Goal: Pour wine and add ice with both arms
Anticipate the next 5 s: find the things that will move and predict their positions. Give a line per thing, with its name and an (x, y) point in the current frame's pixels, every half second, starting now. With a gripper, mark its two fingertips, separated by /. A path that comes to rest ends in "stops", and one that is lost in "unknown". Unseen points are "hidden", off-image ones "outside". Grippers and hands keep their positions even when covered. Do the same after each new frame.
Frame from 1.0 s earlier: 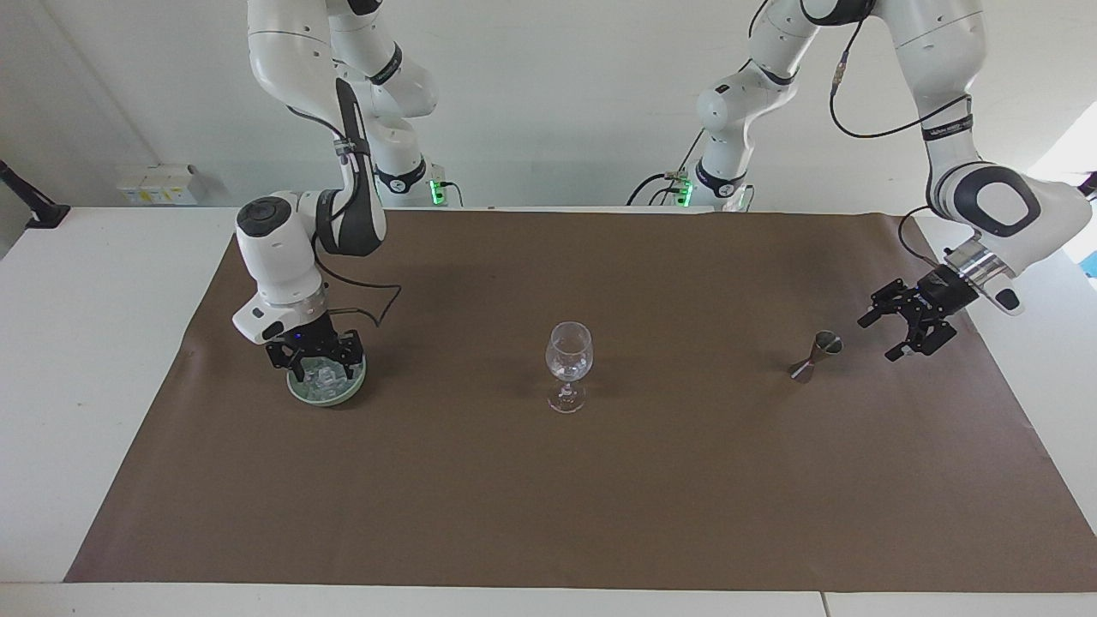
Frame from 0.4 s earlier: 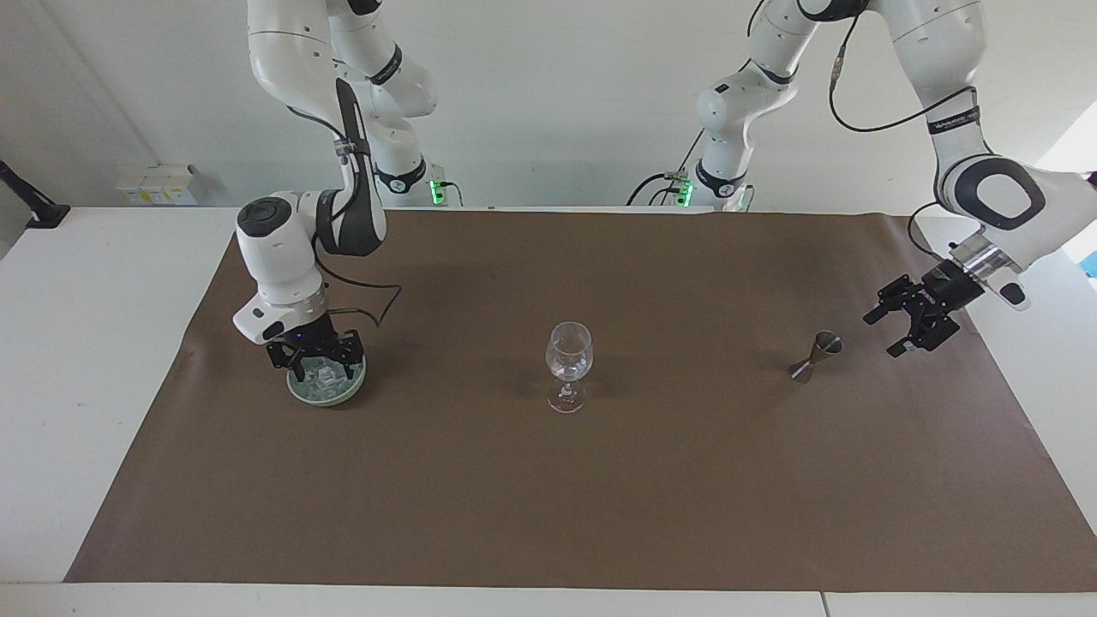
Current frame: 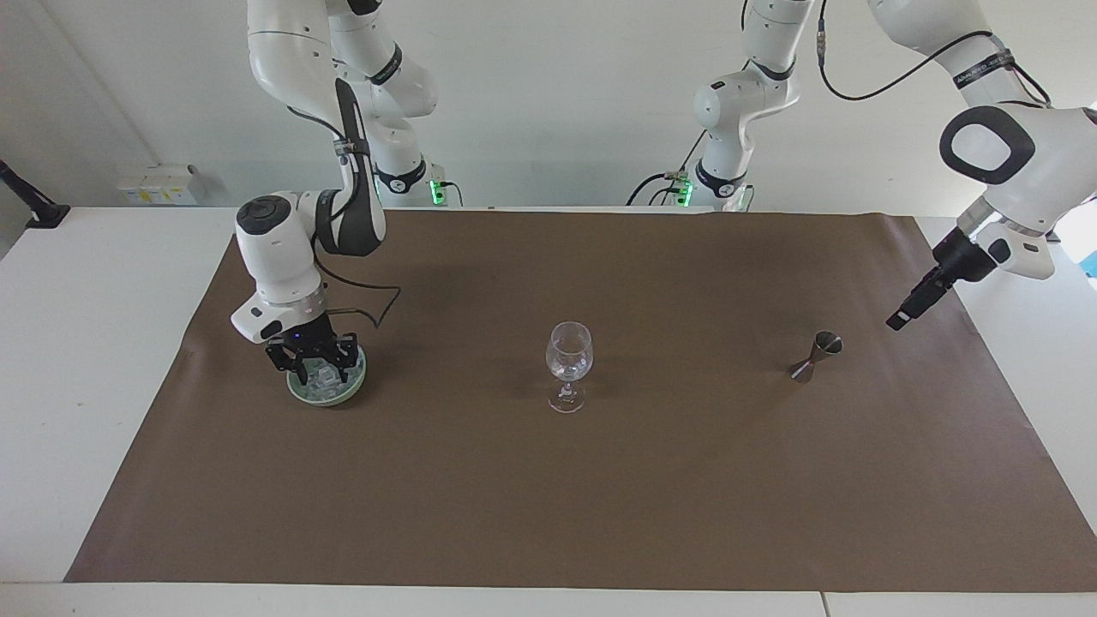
clear ice cube: (324, 375) (324, 375) (324, 375) (323, 375) (320, 369) (340, 350) (395, 347) (474, 347) (555, 338) (572, 331) (571, 331)
robot's left gripper: (894, 327)/(909, 307) (907, 293)/(941, 278) (905, 269)/(953, 261) (870, 247)/(927, 243) (849, 219)/(908, 217) (846, 217)/(904, 216) (849, 217)/(907, 215) (843, 217)/(901, 216) stops
robot's right gripper: (306, 382)/(343, 380) (309, 383)/(339, 381) (316, 383)/(332, 383) (313, 385)/(329, 384) (319, 372)/(336, 372) (330, 352)/(348, 352) (394, 342)/(412, 342) (479, 343)/(495, 343) (551, 333)/(565, 333) (562, 329)/(576, 329) (560, 328)/(574, 329)

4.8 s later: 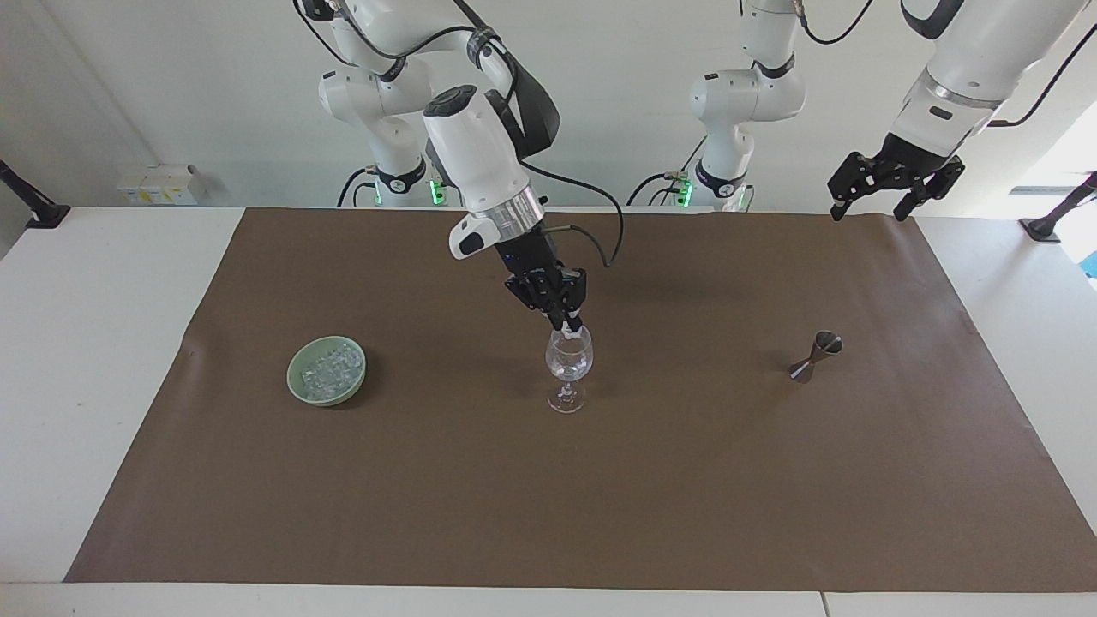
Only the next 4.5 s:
clear ice cube: (571, 331) (571, 334) (569, 363) stops
robot's right gripper: (560, 328)/(575, 329) (560, 327)/(574, 328) (552, 325)/(581, 327) (535, 322)/(579, 325) (449, 295)/(496, 302) (344, 273)/(397, 279) (302, 246)/(358, 257) (260, 217)/(321, 225) (266, 220)/(326, 228) (270, 224)/(330, 231)

